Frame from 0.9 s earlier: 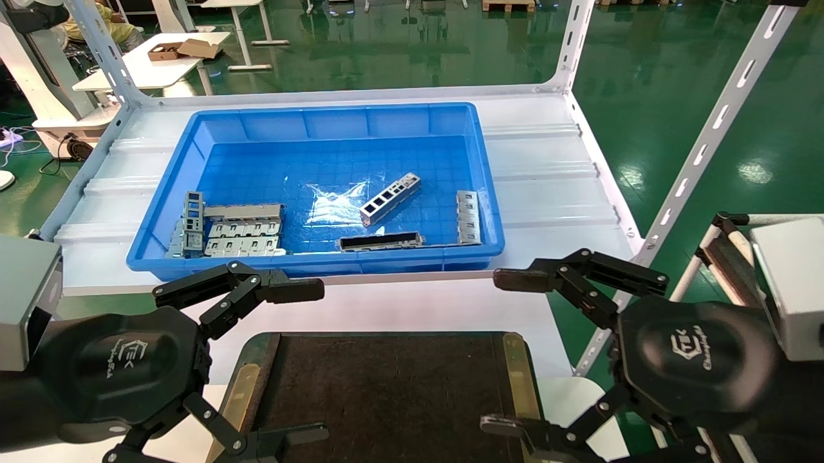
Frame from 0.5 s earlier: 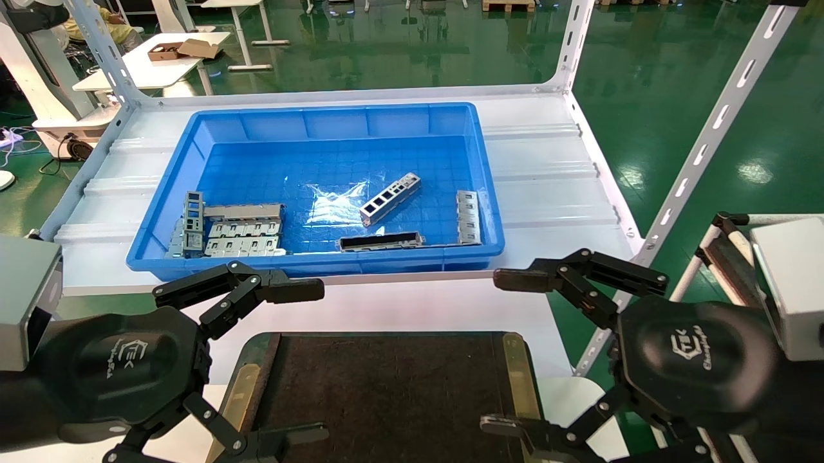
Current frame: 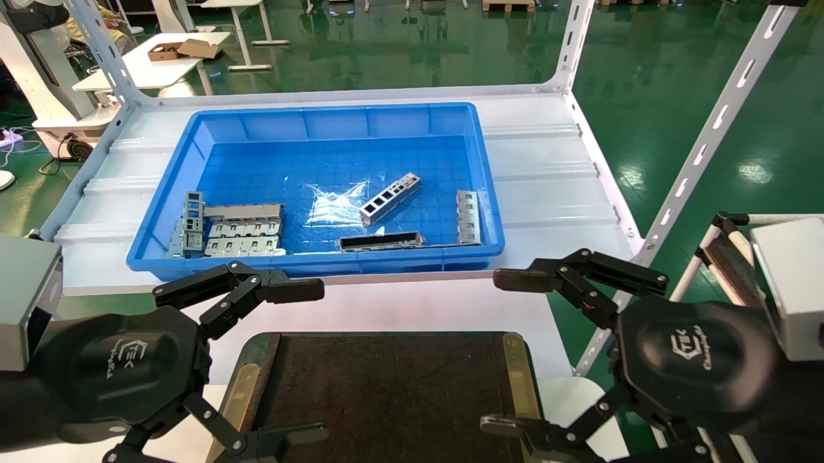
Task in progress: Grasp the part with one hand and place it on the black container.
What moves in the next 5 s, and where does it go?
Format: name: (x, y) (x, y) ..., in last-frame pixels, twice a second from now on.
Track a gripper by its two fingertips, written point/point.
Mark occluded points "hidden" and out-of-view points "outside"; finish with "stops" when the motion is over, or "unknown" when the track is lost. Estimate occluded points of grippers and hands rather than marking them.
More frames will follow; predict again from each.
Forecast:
perforated silver metal bracket: (390, 199) (390, 199) (390, 199) (390, 199) (390, 199) (390, 199) (390, 199) (390, 199) (389, 197) (401, 151) (421, 143)
robot's left gripper: (275, 415)/(282, 296) (275, 414)/(282, 295) (305, 358)/(299, 258) (361, 244)/(336, 188) (386, 206)/(356, 169) (395, 197)/(362, 168) (386, 205)/(353, 179) (379, 211)/(353, 192) (375, 208)/(363, 200) (379, 170)/(371, 165) (394, 152)/(387, 146)
robot's right gripper: (500, 405)/(506, 293) (500, 405)/(506, 293) (500, 404)/(506, 293) (500, 404)/(506, 293) (500, 404)/(506, 293) (500, 404)/(506, 293) (498, 402)/(504, 295) (489, 385)/(495, 305) (481, 359)/(484, 324) (480, 345)/(481, 337) (480, 344)/(481, 338)

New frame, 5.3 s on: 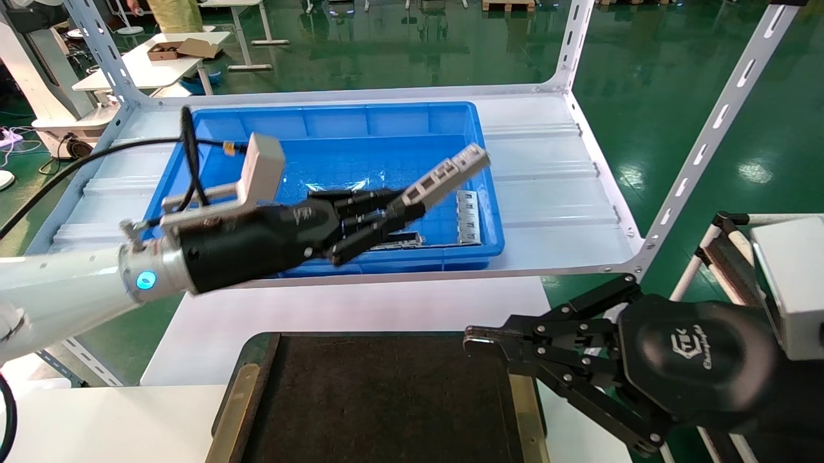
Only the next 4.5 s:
perforated silver metal bracket: (439, 181) (464, 310) (438, 428) (383, 402) (393, 379) (395, 385) (395, 388) (397, 391) stops
robot's left gripper: (400, 198)/(394, 190) (411, 340)/(408, 328) (395, 453)/(390, 442) (371, 427)/(363, 424) (382, 407)/(374, 407) (388, 406)/(380, 407) (388, 410)/(380, 411) (394, 404)/(382, 406) (405, 396)/(381, 390) (382, 435)/(352, 401)
robot's right gripper: (480, 344)/(481, 338) (480, 344)/(481, 338) (480, 344)/(481, 338) (480, 344)/(481, 338) (480, 344)/(481, 338) (480, 344)/(481, 338) (480, 344)/(481, 338) (480, 347)/(481, 335) (482, 366)/(486, 318) (492, 391)/(498, 301)

